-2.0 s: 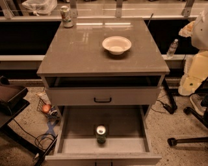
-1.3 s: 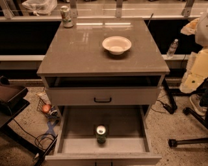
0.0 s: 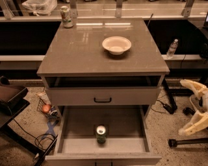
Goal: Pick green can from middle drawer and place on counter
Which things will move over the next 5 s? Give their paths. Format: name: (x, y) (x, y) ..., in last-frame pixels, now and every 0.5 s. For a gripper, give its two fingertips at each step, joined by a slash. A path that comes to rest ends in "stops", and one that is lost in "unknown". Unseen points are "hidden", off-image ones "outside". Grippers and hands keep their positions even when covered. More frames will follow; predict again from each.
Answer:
robot gripper: (181, 82)/(180, 133) (175, 92)/(172, 139) (169, 101)/(166, 142) (163, 107)/(160, 143) (154, 109)/(151, 143) (138, 110)/(134, 141) (123, 110)/(120, 140) (118, 112)/(115, 142) (113, 113)/(109, 144) (108, 115)/(104, 144) (103, 119)/(100, 139)

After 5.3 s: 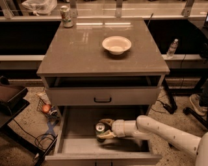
green can: (101, 133) (100, 131) (100, 131) (105, 122) (110, 113) (114, 107) (116, 114) (123, 112) (125, 95) (126, 69) (123, 56)
robot gripper: (100, 121)/(98, 136) (100, 121)/(97, 135) (100, 121)/(97, 135) (105, 111)/(103, 125) (111, 101)/(109, 115) (115, 95)/(112, 110) (116, 101)/(114, 117) (123, 99)/(120, 115) (126, 81)/(122, 97) (127, 55)/(121, 69) (125, 42)/(117, 55)

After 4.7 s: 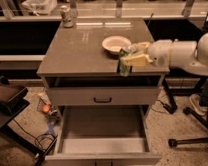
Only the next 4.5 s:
green can: (126, 60) (122, 53) (118, 46) (99, 40) (83, 36) (74, 39) (66, 43) (62, 46) stops
robot gripper: (127, 47)/(121, 60) (123, 39)/(116, 53) (120, 32)/(110, 45) (101, 27)/(91, 38) (85, 24)/(75, 34) (75, 27)/(66, 37) (66, 32)/(58, 41) (62, 34)/(53, 44) (63, 33)/(52, 44) (64, 32)/(52, 44)

